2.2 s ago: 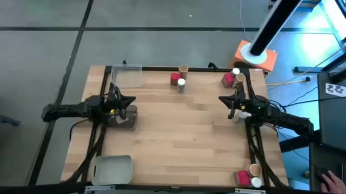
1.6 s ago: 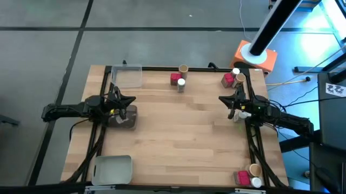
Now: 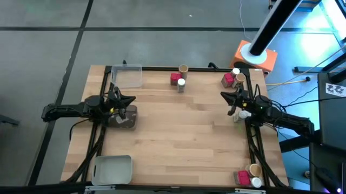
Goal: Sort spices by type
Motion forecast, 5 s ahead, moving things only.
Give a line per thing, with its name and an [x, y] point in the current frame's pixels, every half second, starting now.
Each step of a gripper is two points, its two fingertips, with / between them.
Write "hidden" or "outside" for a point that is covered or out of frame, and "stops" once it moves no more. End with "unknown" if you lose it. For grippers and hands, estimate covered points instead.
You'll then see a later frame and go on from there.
white-capped spice bottle: [181, 85] [181, 85] [181, 85] [181, 85] [181, 85] [181, 85] [180, 85] [178, 88] [173, 98] [168, 109] [168, 109]
robot's right gripper: [221, 93]/[221, 93] [214, 88]/[214, 88] [196, 82]/[197, 82] [182, 84]/[186, 77] [181, 83]/[186, 74] [179, 87]/[183, 78] [178, 87]/[182, 79] [176, 88]/[179, 82] [169, 103]/[169, 96] [168, 110]/[167, 104] [168, 110]/[167, 101]

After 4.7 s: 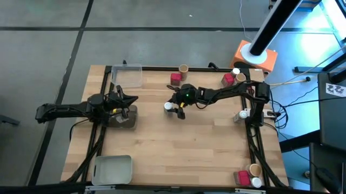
white-capped spice bottle: [168, 109] [168, 109] [168, 109] [168, 109] [168, 109] [167, 108] [164, 103] [161, 98] [148, 86] [138, 77] [134, 73]
robot's left gripper: [138, 97]/[138, 97] [137, 93]/[139, 99] [148, 92]/[151, 101] [165, 97]/[166, 106] [167, 98]/[169, 107] [169, 100]/[172, 108] [169, 102]/[172, 108] [166, 97]/[169, 103] [142, 73]/[148, 78] [132, 65]/[138, 68] [130, 68]/[136, 70]
robot's right gripper: [168, 111]/[167, 103] [175, 109]/[174, 99] [190, 109]/[190, 99] [194, 111]/[195, 101] [192, 110]/[194, 100] [191, 108]/[193, 99] [191, 107]/[194, 98] [192, 106]/[194, 97] stops

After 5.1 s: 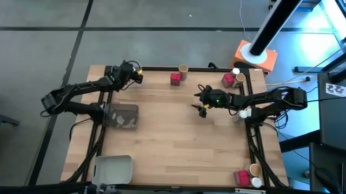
robot's left gripper: [130, 68]/[136, 70] [132, 69]/[138, 71] [131, 66]/[138, 70] [139, 69]/[145, 74] [154, 90]/[157, 98] [158, 99]/[160, 107] [157, 96]/[160, 104] stops
robot's right gripper: [191, 104]/[194, 95] [191, 104]/[194, 95] [191, 105]/[194, 95] [191, 104]/[194, 95] [191, 104]/[194, 95] [189, 96]/[193, 87] [189, 79]/[194, 70] [184, 72]/[188, 64] [184, 67]/[189, 60] [184, 69]/[190, 59] [181, 69]/[188, 59]

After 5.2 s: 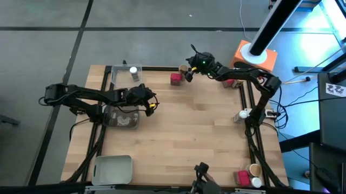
tan-lidded spice jar: [183, 72] [183, 72] [184, 72] [184, 71] [185, 71] [184, 84] [174, 101] [169, 105] stops
robot's right gripper: [180, 70]/[186, 60] [181, 70]/[187, 61] [181, 71]/[187, 61] [181, 71]/[188, 62] [182, 71]/[187, 64] [181, 87]/[184, 79] [171, 106]/[172, 97] [167, 109]/[167, 98] [173, 108]/[174, 96] [191, 111]/[192, 98] [192, 110]/[194, 98]

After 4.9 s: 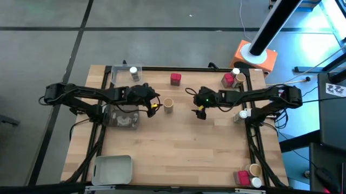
tan-lidded spice jar: [168, 106] [168, 106] [168, 106] [168, 106] [169, 106] [169, 106] [168, 106] [161, 107] [140, 109] [127, 109] [126, 110]
robot's left gripper: [160, 96]/[163, 104] [164, 94]/[166, 106] [169, 96]/[172, 107] [170, 98]/[172, 108] [169, 95]/[172, 105] [168, 97]/[171, 107] [170, 99]/[172, 107] [163, 100]/[165, 109] [135, 103]/[138, 111] [122, 104]/[128, 110] [123, 103]/[129, 109]

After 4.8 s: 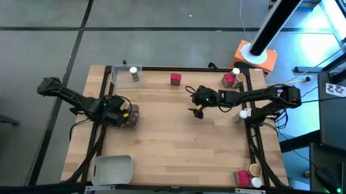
tan-lidded spice jar: [125, 109] [126, 110] [123, 112] [121, 114] stops
red-lidded spice tin: [176, 79] [176, 79] [176, 79] [176, 79] [176, 79] [176, 79] [176, 79] [176, 79] [176, 82] [171, 103] [166, 131]
robot's left gripper: [121, 102]/[128, 108] [123, 103]/[130, 109] [123, 104]/[130, 111] [138, 97]/[143, 108] [149, 94]/[155, 104] [151, 93]/[156, 103] [149, 92]/[154, 102] [150, 93]/[154, 103] [151, 93]/[155, 103] [153, 103]/[157, 113] [155, 123]/[157, 135]
robot's right gripper: [188, 108]/[191, 96] [188, 108]/[190, 96] [188, 108]/[190, 96] [190, 103]/[193, 91] [207, 83]/[215, 74] [192, 83]/[197, 73] [179, 82]/[183, 72] [174, 83]/[177, 73] [175, 84]/[176, 79] [171, 108]/[170, 102] [167, 134]/[164, 127]

